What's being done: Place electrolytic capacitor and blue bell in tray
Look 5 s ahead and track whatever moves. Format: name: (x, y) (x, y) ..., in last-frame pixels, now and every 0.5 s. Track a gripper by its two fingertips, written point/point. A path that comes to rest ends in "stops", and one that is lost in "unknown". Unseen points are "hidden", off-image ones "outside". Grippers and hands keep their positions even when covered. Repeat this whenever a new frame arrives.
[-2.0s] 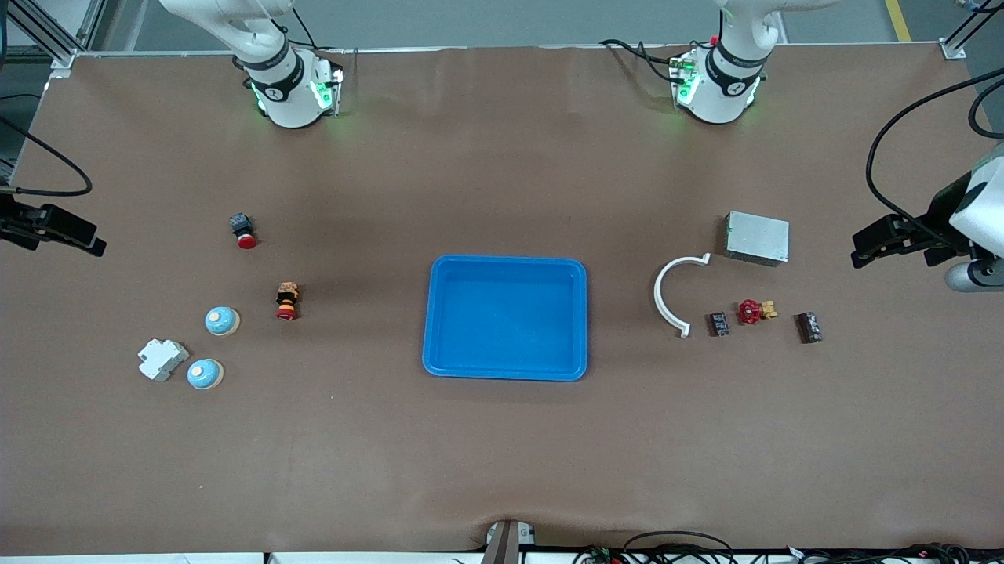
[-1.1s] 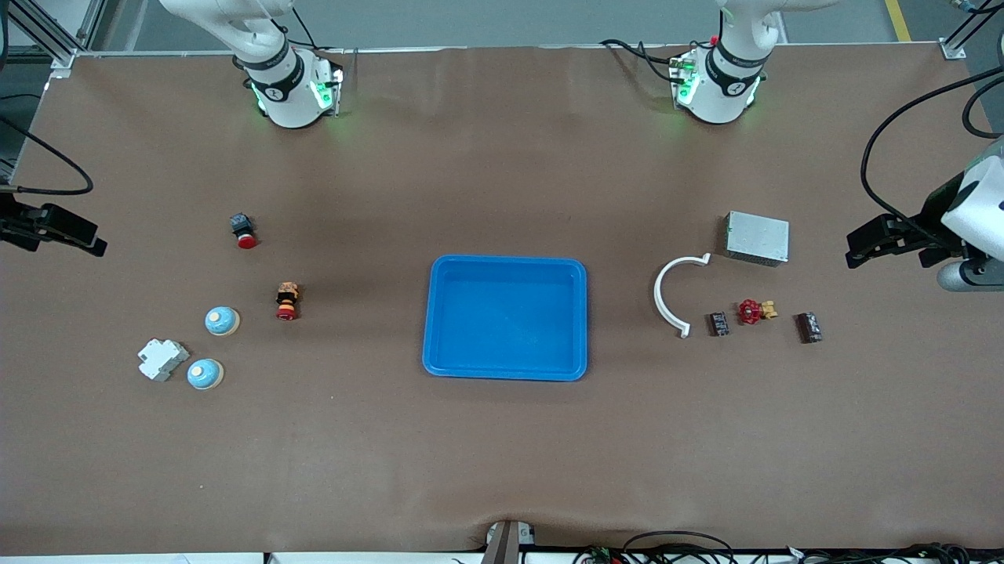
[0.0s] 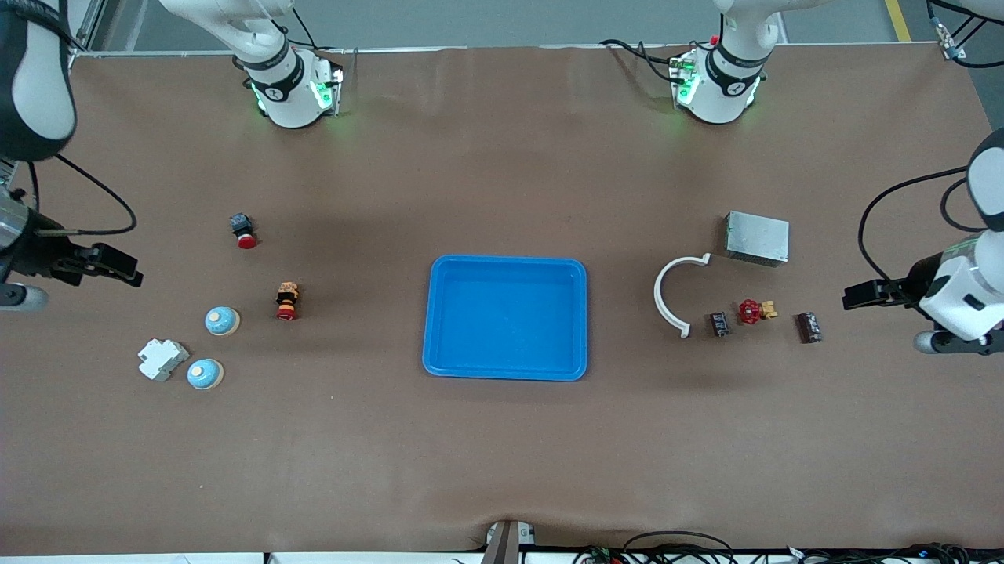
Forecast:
blue bell: (206, 374) (206, 374) (206, 374) (206, 374) (206, 374) (206, 374) (206, 374) (206, 374) (206, 374) (223, 368) (241, 361)
dark electrolytic capacitor: (810, 327) (810, 327) (810, 327) (810, 327) (810, 327) (807, 327) (806, 327) (808, 329) (820, 332) (750, 323) (680, 315)
robot's left gripper: (847, 305)/(902, 302) (823, 307)/(873, 306) (832, 313)/(877, 309) (823, 328)/(862, 318) (806, 330)/(845, 320) (796, 329)/(834, 319) (792, 332)/(826, 322) (800, 332)/(813, 328) (810, 335)/(824, 331) (803, 319)/(819, 313) (696, 308)/(710, 298)
robot's right gripper: (83, 280)/(138, 281) (116, 308)/(164, 310) (146, 318)/(191, 319) (165, 316)/(207, 317) (172, 329)/(214, 330) (177, 349)/(219, 350) (184, 364)/(224, 366) (185, 368)/(225, 369) (185, 374)/(226, 375) (191, 375)/(224, 376) (205, 373)/(232, 373)

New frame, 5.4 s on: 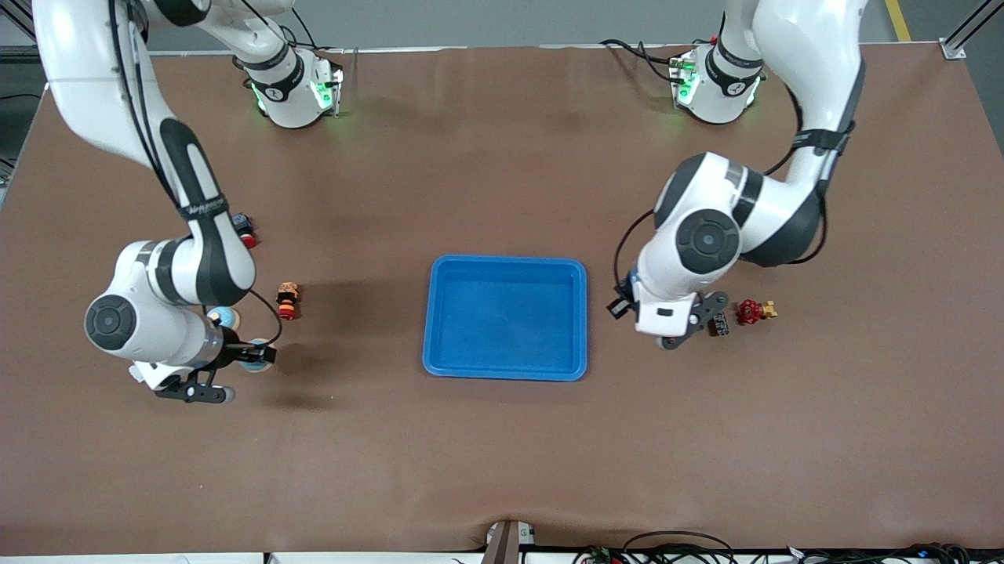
blue bell: (256, 356) (312, 323) (379, 303) (432, 289) (457, 288) (469, 288) (473, 289) stops
dark electrolytic capacitor: (620, 307) (557, 306) (549, 307) (542, 307) (541, 309) (543, 309) (550, 305) stops
robot's left gripper: (626, 302)/(639, 292) (555, 306)/(566, 296) (552, 306)/(563, 296) (549, 305)/(559, 295) (548, 304)/(558, 294) (541, 312)/(563, 291) (578, 293)/(616, 268) (681, 292)/(729, 281) (724, 320)/(771, 316) (702, 333)/(745, 329) (702, 333)/(743, 328)
robot's right gripper: (240, 356)/(269, 359) (302, 317)/(331, 324) (372, 294)/(400, 305) (421, 282)/(447, 294) (446, 279)/(470, 291) (458, 280)/(481, 293) (465, 283)/(487, 297) (458, 281)/(490, 301) (439, 278)/(476, 298) (337, 301)/(383, 315) (212, 318)/(263, 323)

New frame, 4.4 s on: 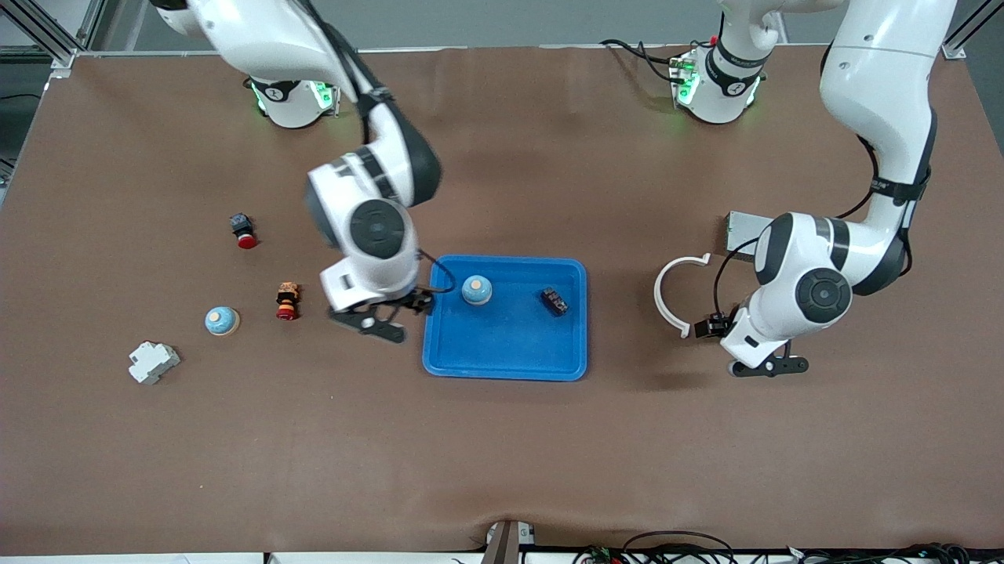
blue bell: (223, 321) hidden (223, 321) (223, 321) (223, 321) (223, 321) (223, 321) (230, 321) (261, 320) (317, 319) (373, 317)
dark electrolytic capacitor: (718, 324) (715, 324) (709, 325) (705, 326) (705, 326) (713, 329) (680, 339) (601, 349) (548, 353) (543, 349) (537, 345)
robot's left gripper: (705, 333)/(749, 330) (701, 334)/(742, 330) (697, 331)/(737, 322) (694, 327)/(733, 318) (701, 326)/(724, 321) (712, 330)/(727, 326) (691, 338)/(706, 331) (578, 358)/(590, 346) (550, 356)/(560, 345) (536, 343)/(546, 333) (540, 343)/(550, 333)
robot's right gripper: (375, 292)/(419, 308) (236, 316)/(287, 322) (194, 324)/(242, 323) (183, 321)/(227, 319) (192, 321)/(233, 320) (192, 319)/(232, 318) (198, 319)/(236, 318) (211, 322)/(237, 320) (230, 313)/(259, 314) (293, 300)/(323, 306) (361, 307)/(389, 316)

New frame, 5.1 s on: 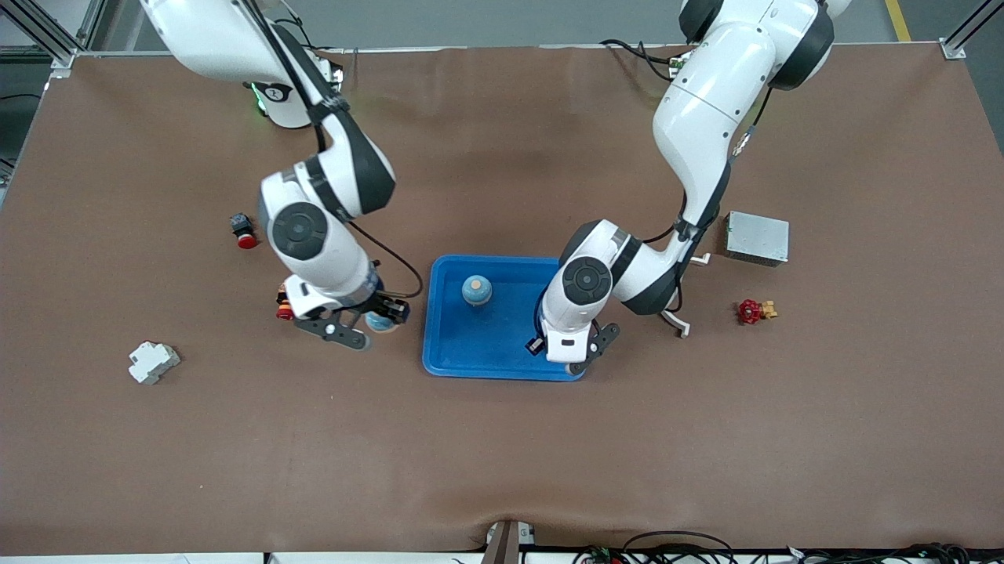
blue bell: (381, 316) (426, 332) (453, 337) (464, 334) (471, 334) stops
dark electrolytic capacitor: (537, 345) (539, 349) (548, 345) (555, 342) stops
robot's left gripper: (540, 343)/(550, 333) (544, 347)/(554, 336) (543, 359)/(571, 329) (612, 324)/(651, 294) (751, 267)/(803, 253) (794, 249)/(847, 244) (821, 256)/(879, 251) (829, 267)/(888, 262) (831, 269)/(891, 264) (824, 270)/(883, 265) (818, 273)/(877, 269)
robot's right gripper: (370, 309)/(398, 319) (423, 326)/(448, 339) (443, 328)/(468, 341) (450, 325)/(474, 338) (458, 324)/(482, 337) (459, 324)/(482, 338) (460, 322)/(486, 338) (454, 321)/(488, 341) (447, 322)/(484, 340) (388, 339)/(433, 348) (268, 355)/(320, 358)

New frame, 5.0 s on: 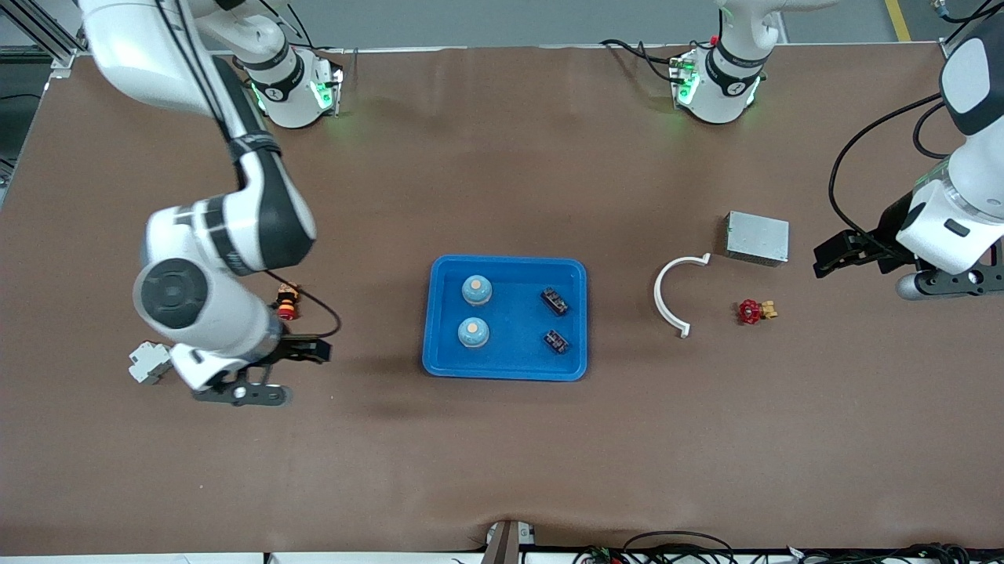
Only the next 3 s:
robot's left gripper: (818, 273)/(877, 269) (821, 273)/(880, 269) (823, 273)/(884, 268) (833, 257)/(895, 253) (834, 244)/(899, 247) stops
robot's right gripper: (268, 355)/(320, 358) (183, 358)/(240, 355) (109, 322)/(172, 319) (51, 300)/(115, 302) (31, 274)/(95, 277) (37, 267)/(99, 269) (42, 247)/(101, 250)

